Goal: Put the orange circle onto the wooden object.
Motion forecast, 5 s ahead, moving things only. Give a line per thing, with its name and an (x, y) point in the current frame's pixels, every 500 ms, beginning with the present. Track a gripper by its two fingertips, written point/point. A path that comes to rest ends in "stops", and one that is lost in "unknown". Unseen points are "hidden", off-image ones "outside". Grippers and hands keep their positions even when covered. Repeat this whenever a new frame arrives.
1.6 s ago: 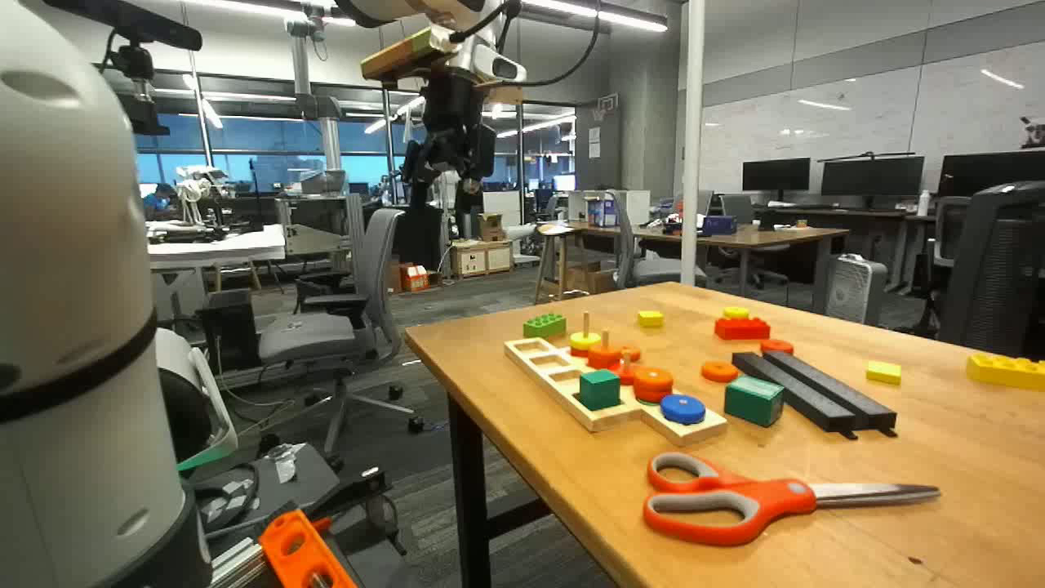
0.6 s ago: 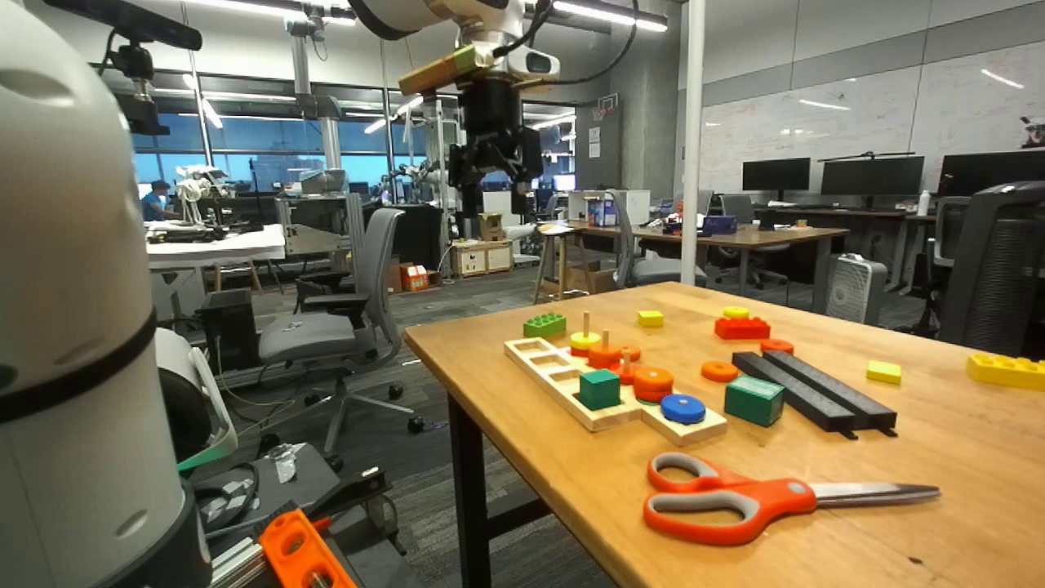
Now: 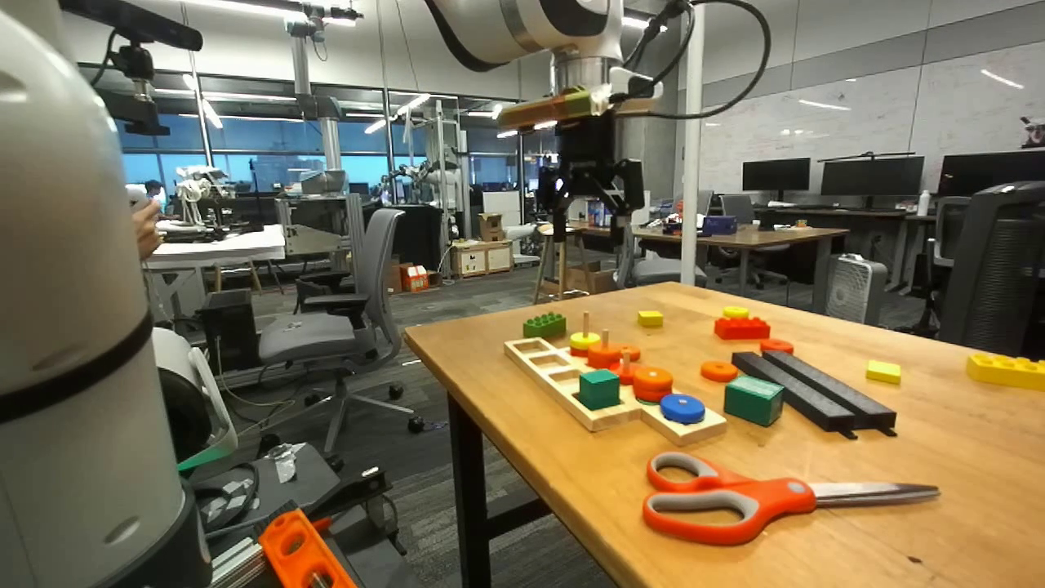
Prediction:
orange disc: (629, 354) (629, 354) (629, 354) (629, 354) (629, 354) (629, 354) (629, 354) (630, 353) (633, 349) (636, 345) (641, 336)
gripper: (616, 245)/(563, 242) (657, 298)/(601, 286) (672, 334)/(615, 313) (671, 340)/(620, 313) (678, 360)/(628, 331) (676, 371)/(627, 342) (670, 372)/(623, 347) (662, 373)/(615, 348) (649, 368)/(622, 353) (644, 365)/(623, 354) (663, 330)/(641, 320)

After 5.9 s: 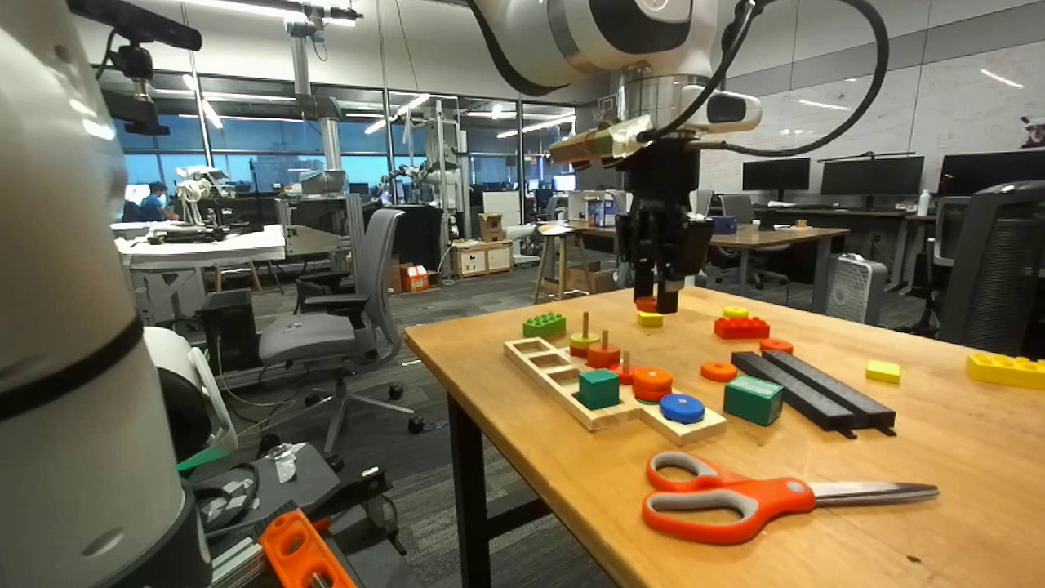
orange disc: (650, 304) (641, 319) (633, 333) (629, 336) (624, 339) (617, 342) (614, 344) (614, 345) (618, 344) stops
gripper: (667, 312)/(645, 304) (657, 329)/(637, 320) (651, 343)/(631, 333) (647, 349)/(628, 338) (640, 348)/(622, 336) (631, 353)/(614, 340) (627, 357)/(611, 343) (627, 357)/(611, 343) (629, 356)/(613, 343) (637, 356)/(620, 342) (638, 358)/(622, 344)

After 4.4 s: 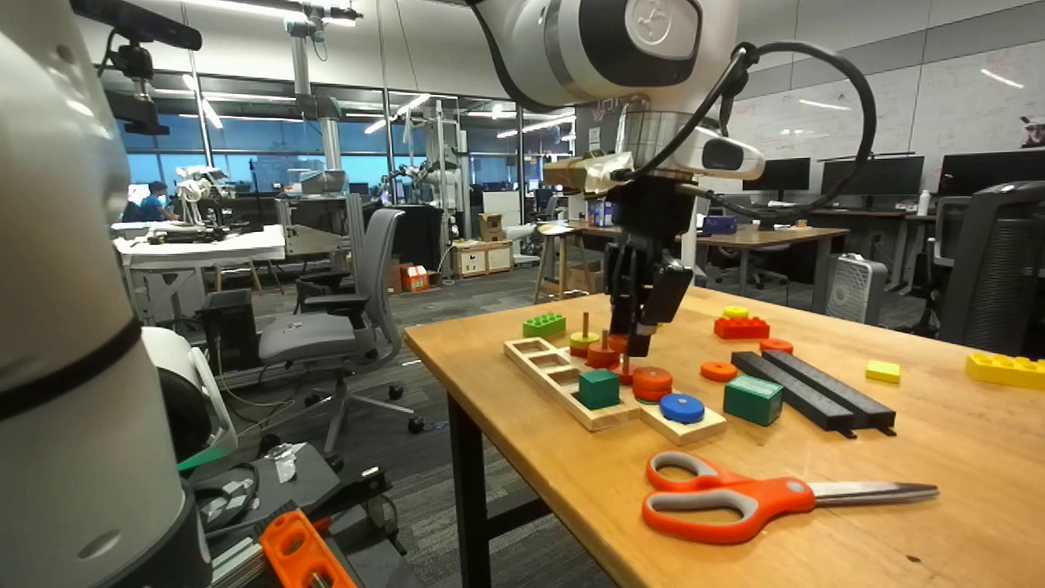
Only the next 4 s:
gripper: (636, 355)/(619, 342) (638, 358)/(622, 344) (635, 363)/(619, 348) (634, 366)/(619, 351) (644, 371)/(614, 340) (677, 304)/(640, 278) (687, 123)/(643, 120) outside outside

